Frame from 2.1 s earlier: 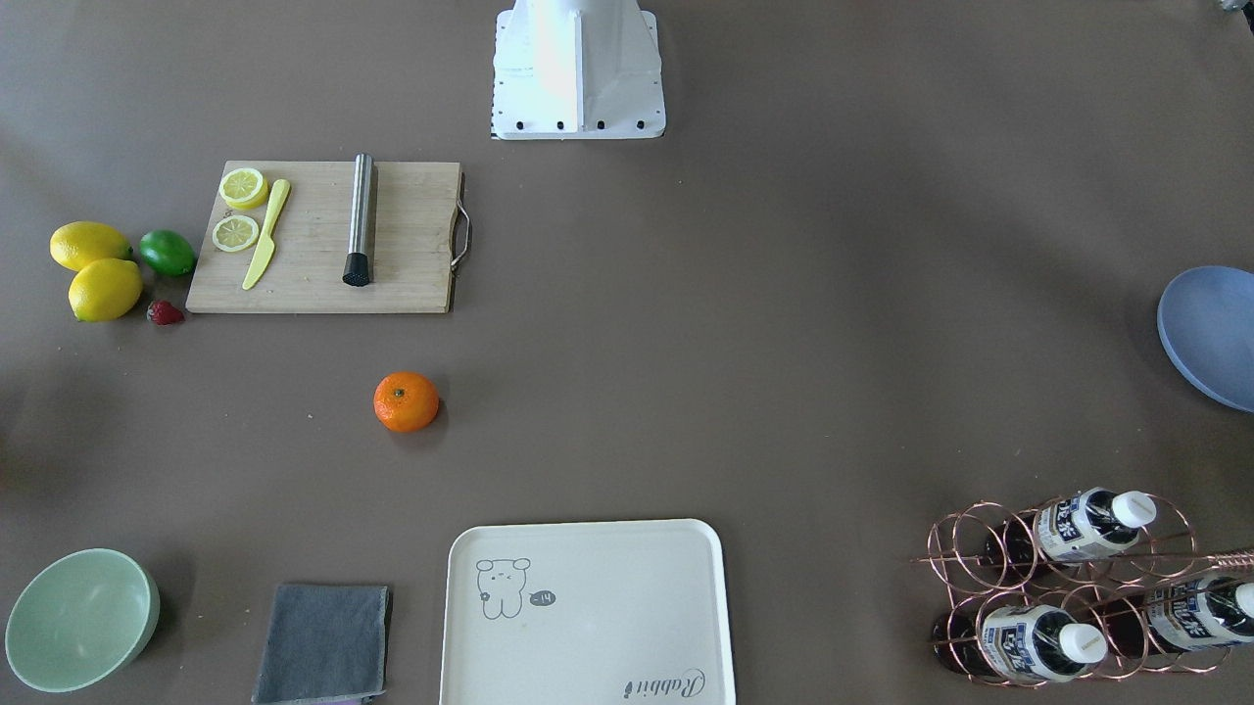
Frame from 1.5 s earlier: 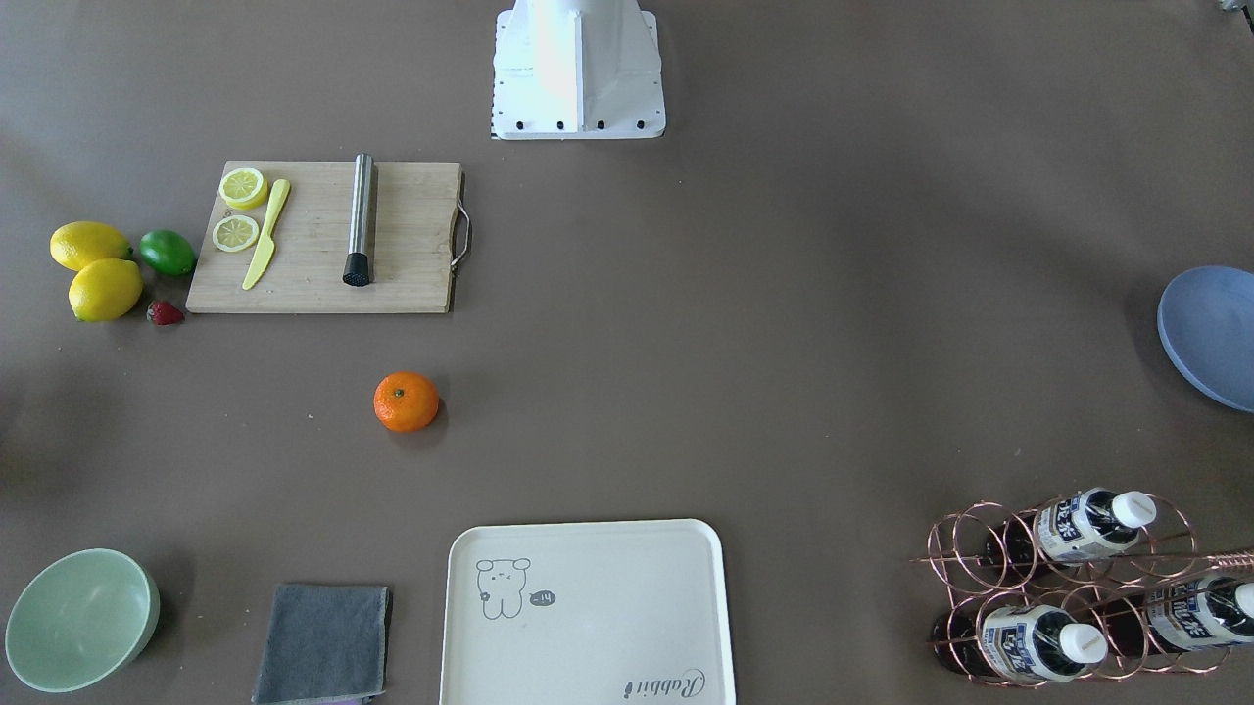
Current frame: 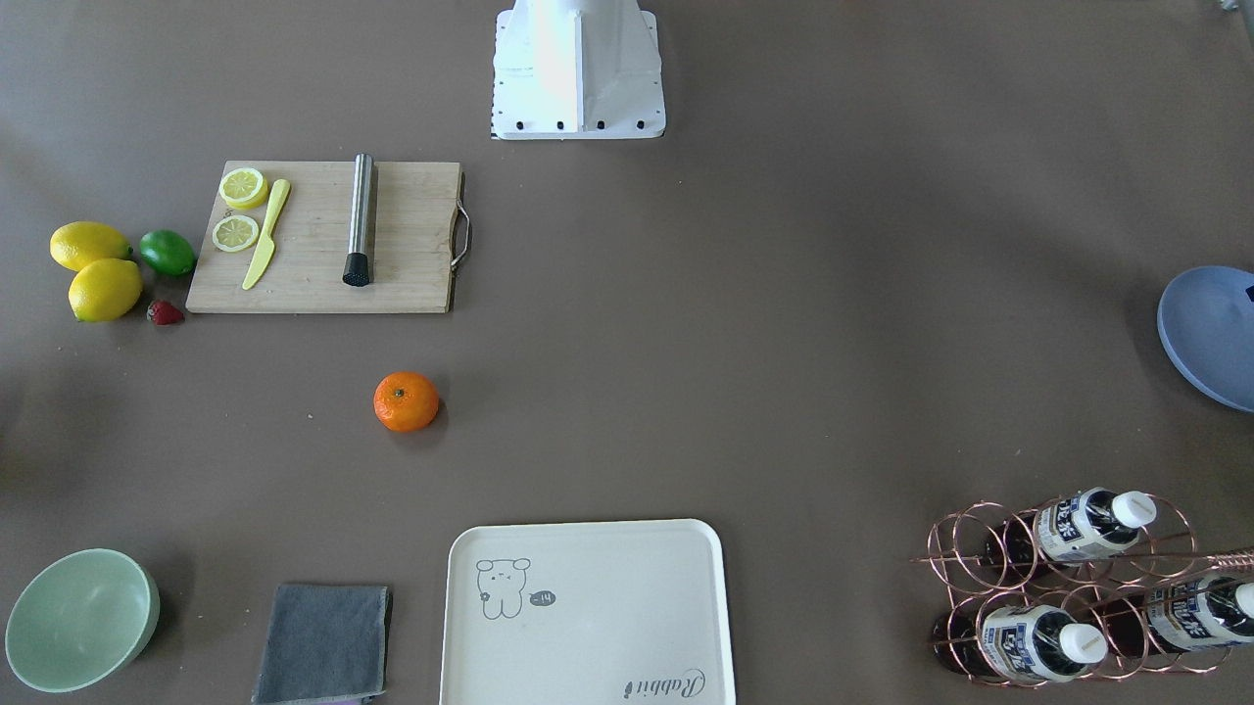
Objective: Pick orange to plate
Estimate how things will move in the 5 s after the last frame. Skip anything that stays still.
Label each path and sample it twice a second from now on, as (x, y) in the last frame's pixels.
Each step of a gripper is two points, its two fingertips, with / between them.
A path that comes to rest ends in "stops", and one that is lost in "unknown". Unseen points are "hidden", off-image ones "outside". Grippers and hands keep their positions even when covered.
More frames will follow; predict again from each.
blue plate: (1246, 339) (1230, 343) (1214, 347) (1198, 350) (1005, 338) (808, 325) (611, 312) (598, 318) (594, 325) stops
robot's left gripper: outside outside outside outside (1117, 301)/(1115, 301) (840, 308)/(837, 308) (698, 294)/(695, 294) (659, 281)/(656, 280) (679, 303)/(674, 303) (739, 323)/(691, 323) (852, 346)/(787, 339)
robot's right gripper: outside outside outside outside outside outside outside (121, 375)/(34, 372) (282, 367)/(203, 359) (354, 357)/(278, 348) (419, 380)/(346, 372)

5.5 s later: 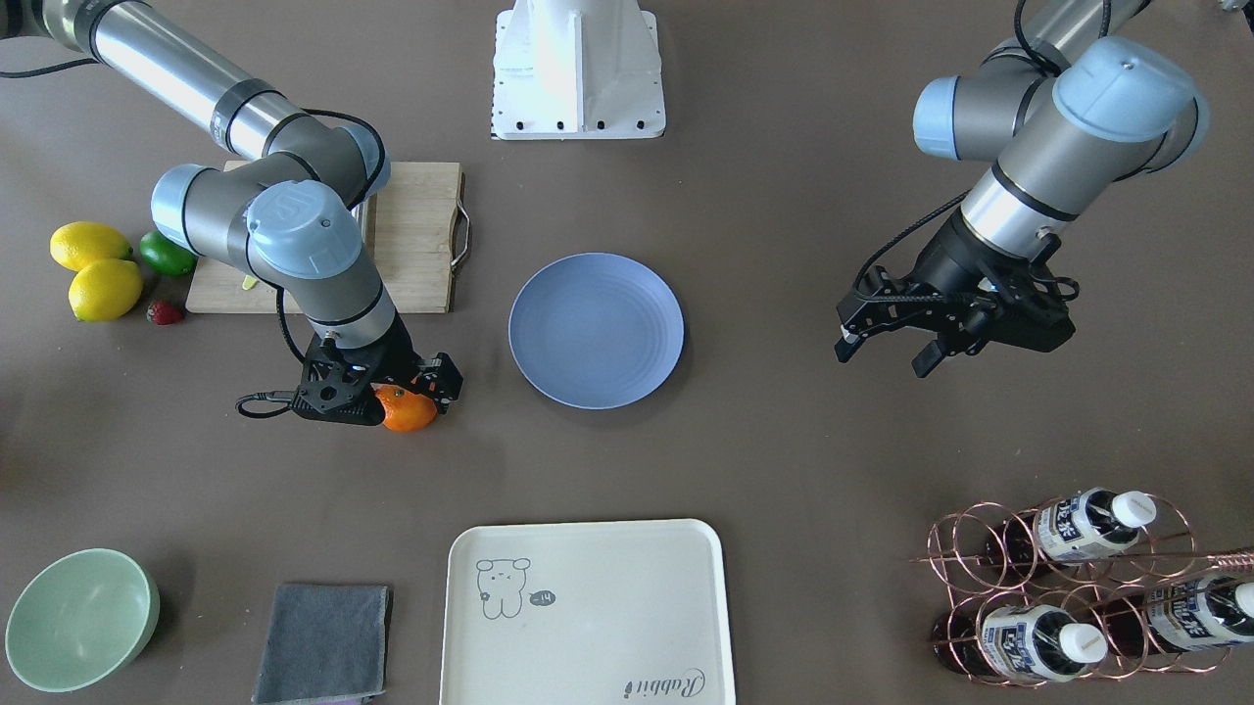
orange: (406, 401) (420, 398) (442, 391) (511, 358) (580, 325) (605, 319) (602, 332) stops
robot's left gripper: (914, 367)/(843, 353) (923, 369)/(851, 354) (947, 375)/(875, 361) (1076, 408)/(1002, 393) (1177, 422)/(1102, 409) (1203, 423)/(1130, 410) (1210, 423)/(1136, 411) outside/(1251, 386) outside outside outside
robot's right gripper: (443, 408)/(374, 402) (440, 406)/(384, 400) (478, 388)/(420, 383) (581, 318)/(525, 314) (628, 301)/(574, 301) (632, 325)/(579, 326) (622, 322)/(553, 321) (470, 311)/(391, 310) (251, 334)/(158, 339) outside outside

